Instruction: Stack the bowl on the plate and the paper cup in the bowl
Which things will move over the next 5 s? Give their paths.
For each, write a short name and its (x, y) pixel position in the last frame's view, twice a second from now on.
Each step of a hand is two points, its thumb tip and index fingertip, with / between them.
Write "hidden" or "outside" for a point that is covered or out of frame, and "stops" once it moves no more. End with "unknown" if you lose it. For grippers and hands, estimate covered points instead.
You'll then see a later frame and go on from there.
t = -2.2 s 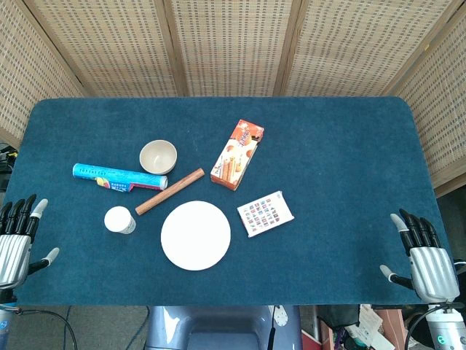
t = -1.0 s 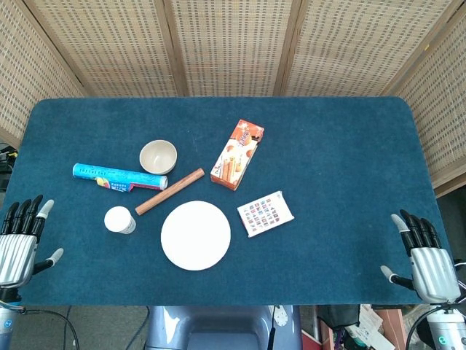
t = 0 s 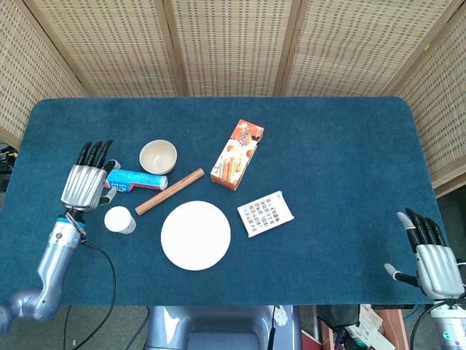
beige bowl: (158, 157) (158, 157) (158, 157) (158, 157) (162, 156) (164, 155) (166, 155) (166, 193) (178, 215) (189, 227) (191, 227)
left robot hand: (114, 190)/(118, 165) (133, 181)/(139, 157) (148, 172)/(155, 156) (151, 169)/(159, 157) (153, 168)/(160, 157) (154, 169)/(161, 158) (154, 171)/(162, 159) (152, 213)/(160, 199) (164, 233)/(173, 220) (175, 245)/(185, 232) (177, 243)/(187, 231)
right robot hand: (386, 265)/(398, 214) (393, 262)/(409, 211) (398, 260)/(415, 210) (399, 260)/(417, 209) (399, 260)/(417, 209) (399, 260)/(417, 210) (398, 260)/(417, 210) (400, 261)/(420, 209) (401, 262)/(421, 210) stops

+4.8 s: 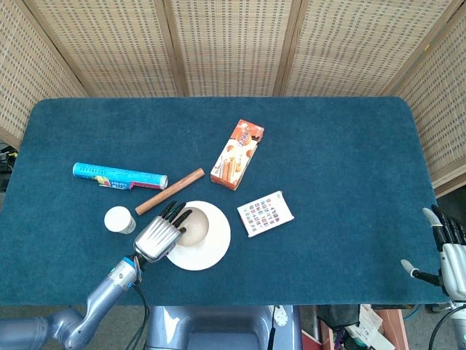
beige bowl: (189, 227) (194, 227) (196, 233) stops
left robot hand: (175, 244)/(185, 231) (181, 243)/(190, 231) (181, 246)/(191, 236) (178, 249)/(190, 233) (163, 245)/(176, 222) (132, 232)/(139, 206) (107, 238)/(114, 214) (103, 236)/(109, 215) (108, 237)/(114, 215) (116, 235)/(122, 216) (121, 232)/(127, 216)

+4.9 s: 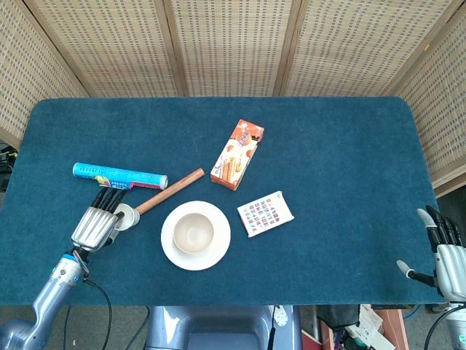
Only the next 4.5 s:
white paper cup: (124, 217) (146, 217) (167, 221) (182, 226) (187, 228) (192, 230) stops
left robot hand: (117, 232)/(123, 216) (137, 232)/(145, 216) (158, 236)/(167, 220) (173, 241)/(184, 225) (178, 244)/(189, 227) (181, 245)/(193, 227) (179, 246)/(193, 224) (168, 233)/(179, 211) (105, 242)/(108, 197) (83, 254)/(79, 206)
right robot hand: (398, 262)/(419, 210) (399, 261)/(421, 210) (402, 261)/(425, 210) (404, 260)/(428, 209) (405, 260)/(428, 209) (406, 260)/(430, 209) (405, 260)/(428, 209) (403, 260)/(427, 209) (400, 262)/(420, 210) (391, 262)/(406, 211)

